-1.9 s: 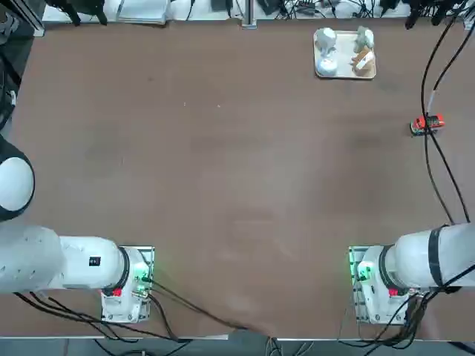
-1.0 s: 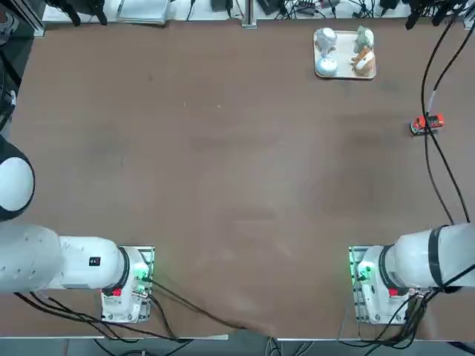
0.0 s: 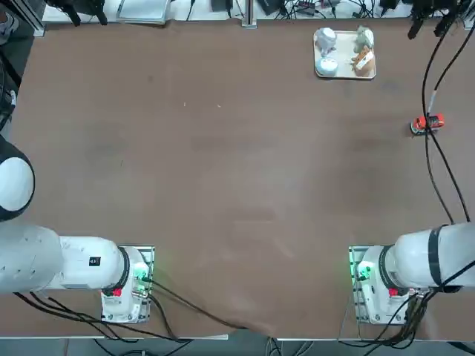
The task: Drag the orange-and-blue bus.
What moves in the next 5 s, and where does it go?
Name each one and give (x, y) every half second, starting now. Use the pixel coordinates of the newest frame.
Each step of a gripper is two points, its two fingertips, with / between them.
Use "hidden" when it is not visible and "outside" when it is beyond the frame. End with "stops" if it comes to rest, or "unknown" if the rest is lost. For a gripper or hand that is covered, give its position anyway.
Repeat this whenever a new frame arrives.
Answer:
orange-and-blue toy bus: (427, 125) (427, 125) (427, 125) (427, 125) (427, 125) (427, 125) (427, 125) (426, 124) (419, 123) (413, 122) (402, 121)
right gripper: (410, 38)/(437, 36) (442, 53)/(471, 59) (444, 60)/(470, 74) (436, 75)/(454, 93) (433, 101)/(444, 121) (430, 112)/(440, 133) (427, 114)/(435, 133) (423, 115)/(430, 133) (417, 114)/(423, 132) (411, 113)/(416, 130) (400, 112)/(405, 128)

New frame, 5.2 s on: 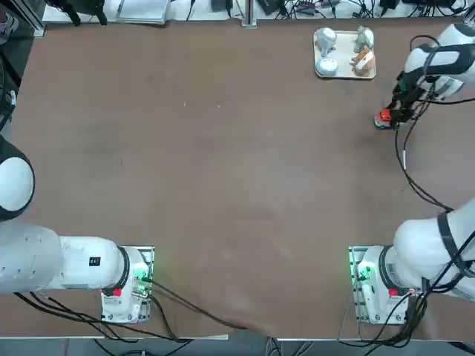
orange-and-blue toy bus: (390, 119) (372, 117) (356, 116) (334, 116) (317, 116) (304, 116) (296, 116) stops
right gripper: (389, 111)/(393, 127) (371, 109)/(374, 125) (355, 108)/(357, 123) (335, 107)/(335, 123) (319, 107)/(318, 123) (306, 106)/(305, 122) (298, 106)/(298, 123) (299, 102)/(300, 120) (300, 98)/(302, 117) (305, 94)/(310, 112) (324, 83)/(336, 99)

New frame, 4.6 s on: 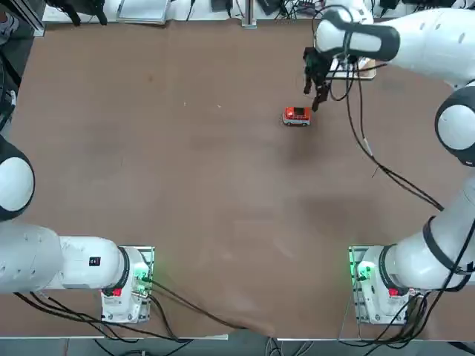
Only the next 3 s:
right gripper: (307, 93)/(314, 111) (330, 80)/(344, 95) (366, 61)/(388, 70) (384, 46)/(409, 50) (397, 36)/(423, 34) (398, 36)/(424, 31) (401, 36)/(427, 30)

